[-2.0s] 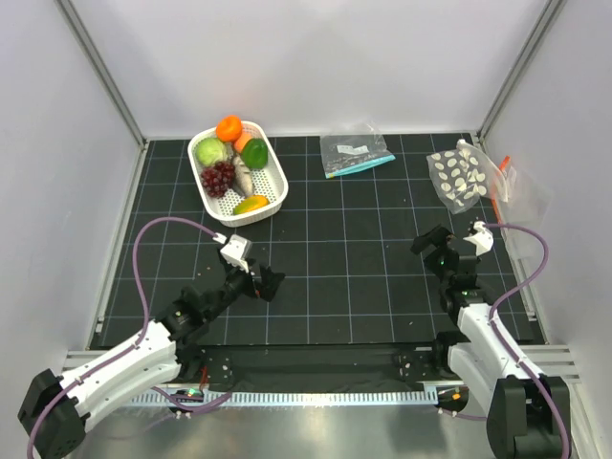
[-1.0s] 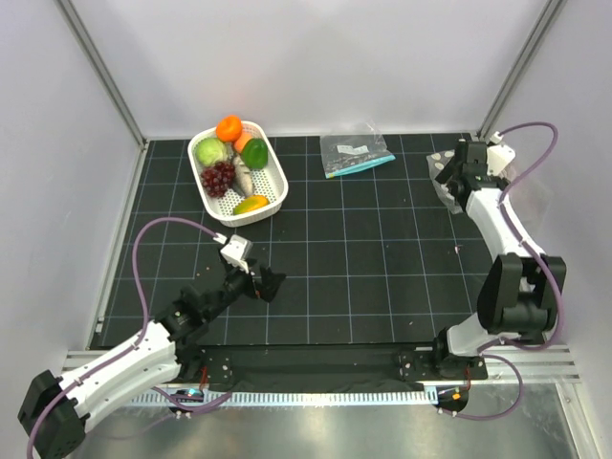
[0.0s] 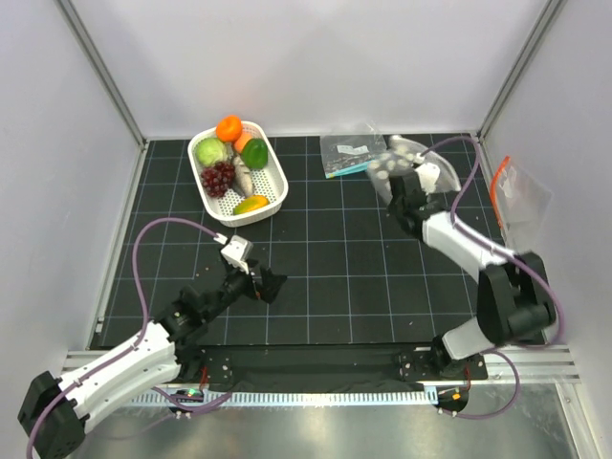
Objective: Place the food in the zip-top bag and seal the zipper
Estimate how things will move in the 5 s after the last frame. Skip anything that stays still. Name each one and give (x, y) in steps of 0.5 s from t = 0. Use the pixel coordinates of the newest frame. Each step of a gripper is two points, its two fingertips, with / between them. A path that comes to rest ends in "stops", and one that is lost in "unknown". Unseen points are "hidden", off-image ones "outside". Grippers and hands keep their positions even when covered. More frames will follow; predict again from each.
white polka-dot zip-top bag: (408, 171) (341, 204) (338, 210) (338, 210) (338, 210) (333, 216) (337, 231) (343, 246) (345, 245) (349, 244) (360, 236)
robot's left gripper: (258, 260)/(285, 274) (258, 260)/(285, 274) (259, 260)/(286, 273) (257, 259)/(285, 272) (257, 258)/(285, 271) (256, 258)/(284, 271) (256, 258)/(283, 270) (245, 255)/(275, 262) (213, 256)/(245, 251) (211, 258)/(243, 252) (217, 258)/(249, 255)
robot's right gripper: (402, 208)/(402, 208) (367, 210)/(397, 216) (354, 208)/(381, 212) (353, 235)/(378, 245) (355, 228)/(370, 244) (361, 220)/(361, 220) (365, 241)/(395, 243) (330, 235)/(354, 229) (303, 253)/(322, 244) (309, 255)/(320, 249) (319, 247)/(326, 243)

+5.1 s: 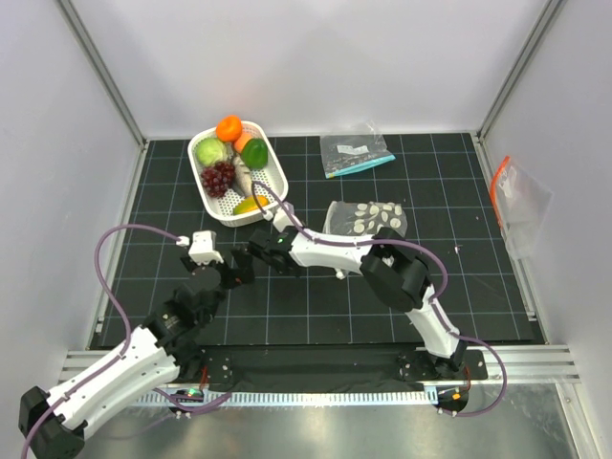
white polka-dot zip-top bag: (363, 234) (363, 234) (363, 234) (366, 232) (365, 228) (326, 234) (298, 246) (296, 245) (299, 248) (294, 252) (289, 256)
robot's left gripper: (217, 258)/(250, 255) (228, 256)/(260, 256) (207, 254)/(238, 247) (207, 256)/(239, 249) (209, 256)/(241, 250) (250, 245)/(280, 240) (267, 231)/(295, 224) (276, 224)/(306, 218) (272, 229)/(296, 223) (278, 237)/(278, 237) (278, 239)/(278, 239)
robot's right gripper: (325, 243)/(325, 243) (314, 237)/(333, 228) (320, 248)/(335, 236) (328, 243)/(343, 232) (348, 230)/(348, 230) (336, 217)/(336, 217) (320, 241)/(320, 241) (314, 239)/(314, 239) (311, 239)/(311, 239) (310, 244)/(314, 242) (299, 243)/(312, 237)

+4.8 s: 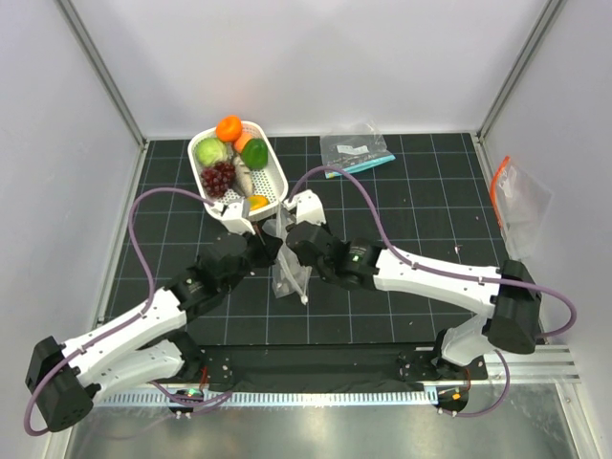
white polka-dot zip-top bag: (290, 256) (286, 256) (336, 243) (343, 244) (347, 227) (343, 218) (361, 227) (358, 230) (355, 232) stops
robot's left gripper: (280, 239)/(280, 239) (276, 239)/(276, 239) (305, 237)/(305, 237) (313, 235)/(313, 235) (307, 225)/(309, 225) (275, 209)/(304, 204) (245, 184)/(276, 182) (234, 190)/(265, 195) (239, 196)/(268, 204) (246, 208)/(266, 214) (248, 203)/(268, 208)
robot's right gripper: (301, 244)/(314, 237) (310, 244)/(310, 244) (360, 215)/(360, 215) (364, 223)/(364, 223) (382, 213)/(382, 213) (385, 207)/(385, 207) (385, 205)/(385, 205) (402, 193)/(402, 193) (368, 207)/(368, 207) (345, 223)/(345, 223) (343, 221)/(343, 221)

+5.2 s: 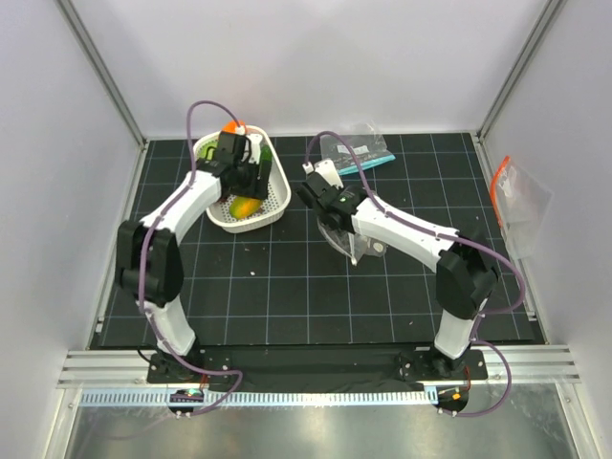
white polka-dot zip-top bag: (352, 232) (348, 230) (340, 226) (338, 222) (345, 218) (350, 219) (347, 221) (344, 223) (346, 221) (357, 213) (365, 205)
yellow-green mango: (247, 204) (270, 195) (305, 194) (321, 188) (335, 202) (336, 208) (338, 210) (342, 211) (344, 210) (355, 205) (367, 200)
robot's left gripper: (246, 192)/(267, 196) (269, 182)/(287, 181) (301, 181)/(313, 178) (319, 177)/(330, 175) (329, 188)/(340, 189) (333, 192)/(349, 195) (332, 181)/(354, 185) (315, 174)/(344, 177) (300, 201)/(327, 202) (343, 204)/(343, 204) (328, 187)/(328, 187)
robot's right gripper: (345, 215)/(345, 215) (345, 214)/(345, 214) (339, 214)/(340, 213) (341, 212)/(341, 212) (349, 205)/(349, 205) (353, 205)/(353, 205) (351, 206)/(351, 206) (349, 209)/(349, 209) (353, 208)/(353, 208) (377, 186)/(377, 186) (382, 210)/(382, 210)

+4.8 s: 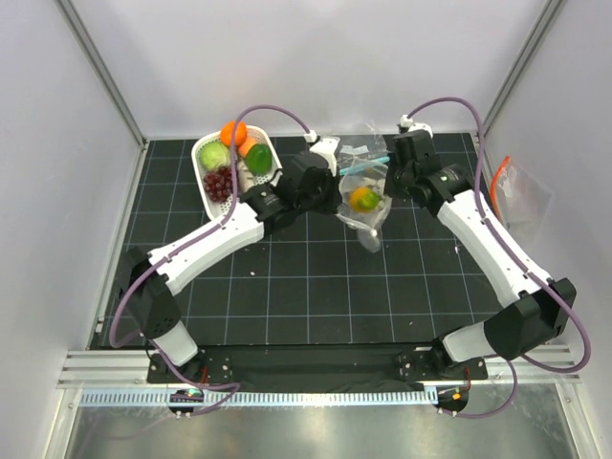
white polka-dot zip-top bag: (365, 204) (365, 207) (343, 211) (382, 212) (371, 217) (366, 217) stops
yellow-green mango: (364, 199) (370, 201) (333, 217) (403, 232) (387, 232) (376, 223) (377, 223) (376, 224) (375, 225) stops
robot's left gripper: (340, 198)/(340, 198) (340, 200)/(340, 200) (337, 184)/(338, 184) (333, 190)/(334, 190) (337, 206)/(338, 207) (307, 201)/(339, 207) (251, 176)/(283, 176) (249, 157)/(277, 156) (247, 154)/(274, 152) (251, 148)/(264, 147) (237, 157)/(262, 154)
robot's right gripper: (389, 187)/(389, 187) (383, 187)/(383, 187) (382, 219)/(382, 219) (385, 192)/(385, 192) (386, 196)/(386, 196) (387, 200)/(387, 200) (387, 200)/(387, 200) (385, 201)/(385, 201) stops

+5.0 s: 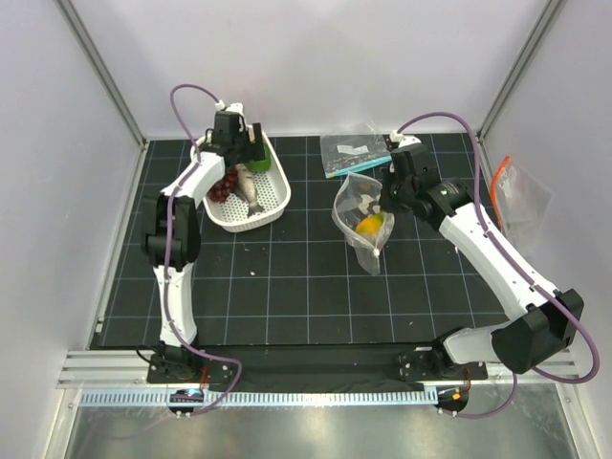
white polka-dot zip-top bag: (363, 219) (363, 221) (363, 221) (363, 221) (359, 221) (356, 221) (357, 222) (360, 223) (360, 222) (348, 216) (342, 215)
yellow-green mango: (371, 226) (371, 227) (371, 227) (371, 227) (366, 228) (364, 228) (368, 226) (375, 225) (374, 223) (354, 219) (344, 220)
green bell pepper: (257, 158) (257, 158) (256, 157) (257, 160) (283, 153) (324, 162) (340, 183) (350, 208) (354, 221) (342, 215) (338, 218)
robot's left gripper: (237, 157)/(262, 154) (240, 153)/(268, 152) (245, 160)/(270, 159) (248, 164)/(269, 163) (268, 156)/(292, 158) (313, 165)/(336, 174) (337, 183)/(358, 193) (330, 194)/(357, 206) (310, 200)/(339, 209) (331, 198)/(332, 198) (328, 192)/(332, 193)
robot's right gripper: (382, 201)/(382, 201) (381, 202)/(381, 202) (382, 202)/(382, 202) (381, 202)/(381, 202) (376, 202)/(376, 202) (373, 202)/(373, 202) (369, 196)/(369, 196) (368, 197)/(368, 197) (369, 196)/(369, 196) (372, 200)/(372, 200) (375, 204)/(375, 204)

